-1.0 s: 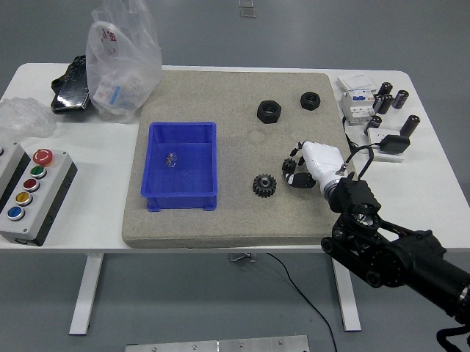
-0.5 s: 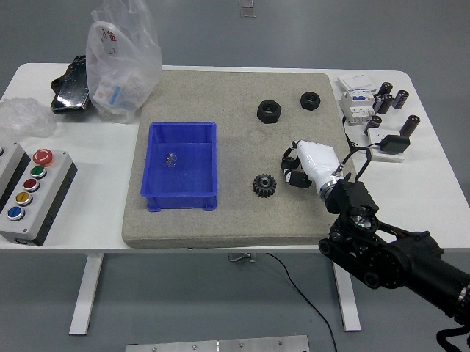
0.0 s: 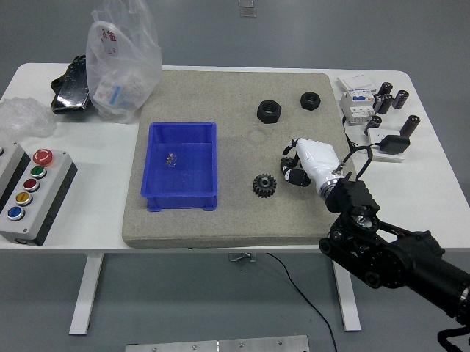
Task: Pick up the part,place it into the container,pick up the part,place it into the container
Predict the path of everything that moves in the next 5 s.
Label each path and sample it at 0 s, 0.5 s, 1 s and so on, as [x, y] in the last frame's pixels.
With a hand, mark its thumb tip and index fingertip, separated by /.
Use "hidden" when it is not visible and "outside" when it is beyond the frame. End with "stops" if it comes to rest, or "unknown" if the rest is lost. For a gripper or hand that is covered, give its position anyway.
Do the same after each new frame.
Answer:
small black gear: [287, 164] [287, 166] [287, 166] [286, 167] [273, 162] [231, 160] [194, 176] [196, 189] stops
white five-fingered robot hand: [284, 170]/[283, 154] [278, 164]/[283, 144] [275, 174]/[286, 150] [276, 178]/[283, 157] [268, 171]/[268, 155] [227, 171]/[225, 153] [190, 181]/[186, 163] [201, 178]/[198, 157] [241, 167]/[247, 140] [245, 194]/[263, 160] [251, 200]/[262, 169]

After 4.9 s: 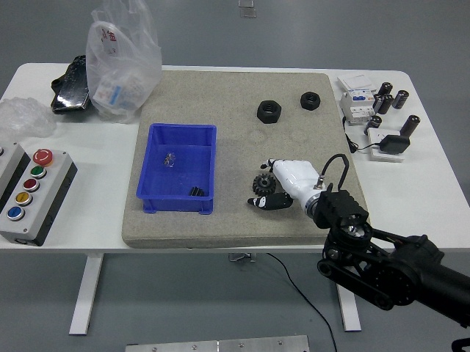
large black gear: [264, 186] [266, 187] [222, 161] [180, 168] [193, 173] [195, 145] [188, 148] stops
white five-fingered robot hand: [248, 201]/[261, 167] [260, 198]/[262, 175] [218, 176]/[218, 148] [178, 185]/[170, 155] [193, 188]/[189, 159] [200, 169]/[198, 132] [267, 148]/[273, 127] [342, 146]/[340, 124] [379, 142]/[374, 117] [403, 133]/[396, 109] [418, 128]/[410, 102]

